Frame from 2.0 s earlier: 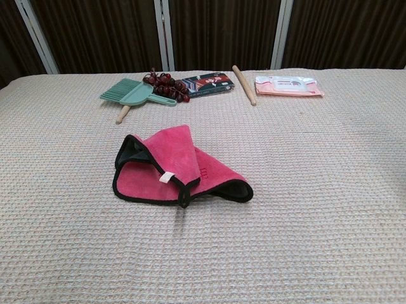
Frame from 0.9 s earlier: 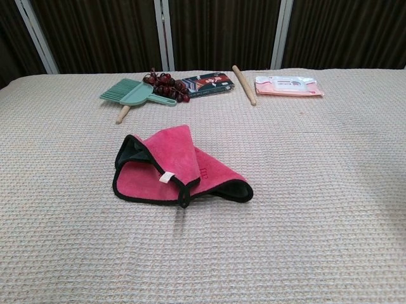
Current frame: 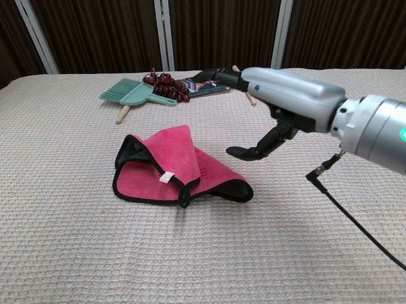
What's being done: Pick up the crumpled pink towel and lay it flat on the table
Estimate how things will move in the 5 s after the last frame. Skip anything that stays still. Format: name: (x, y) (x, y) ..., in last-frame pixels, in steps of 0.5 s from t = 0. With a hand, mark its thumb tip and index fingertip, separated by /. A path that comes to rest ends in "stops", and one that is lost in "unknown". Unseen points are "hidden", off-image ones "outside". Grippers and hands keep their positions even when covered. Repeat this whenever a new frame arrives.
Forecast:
pink towel with black trim: (176, 168) (176, 168) (176, 168) (176, 168) (176, 168) (176, 168) (176, 167) (176, 166) (188, 128) (204, 96) (202, 84)
right robot hand: (226, 151)/(192, 79) (209, 181)/(180, 118) (195, 201)/(168, 141) (188, 196)/(159, 133) (183, 184)/(166, 122) (190, 154)/(180, 129) (193, 148)/(193, 140) (195, 135)/(194, 127) (209, 46)/(207, 39) (213, 4)/(210, 0) outside

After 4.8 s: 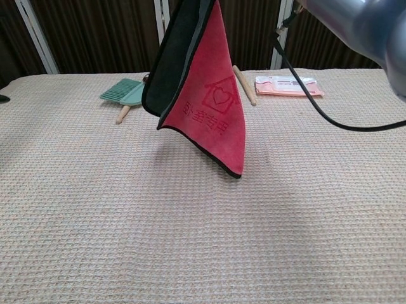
pink towel with black trim: (200, 85) (205, 82) (198, 84) (202, 81) (202, 81) (202, 80) (197, 78) (193, 75) (197, 70) (202, 64) (218, 56)
left robot hand: (10, 99)/(0, 37) (79, 79)/(76, 25) (140, 82)/(135, 47) (154, 97)/(152, 70) (162, 106)/(159, 81) (167, 99)/(163, 79) (159, 90)/(155, 75) (152, 80)/(147, 70) (141, 15)/(138, 6) outside outside

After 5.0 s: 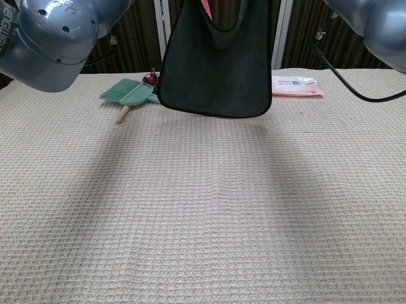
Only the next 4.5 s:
pink towel with black trim: (218, 56) (227, 76) (215, 106) (207, 129) (206, 142) (206, 153) (205, 159) (206, 180) (209, 193) (210, 193)
left robot hand: outside (188, 30)/(188, 23) (155, 87)/(154, 79) (130, 126)/(129, 117) (118, 145)/(115, 135) (111, 166)/(107, 156) (110, 183)/(106, 173) (98, 222)/(115, 169) (54, 210)/(84, 126) outside
right robot hand: outside (258, 16)/(254, 8) (262, 72)/(259, 64) (270, 115)/(267, 107) (287, 139)/(283, 129) (302, 161)/(297, 150) (304, 180)/(299, 169) (307, 205)/(290, 160) (337, 197)/(311, 124) outside

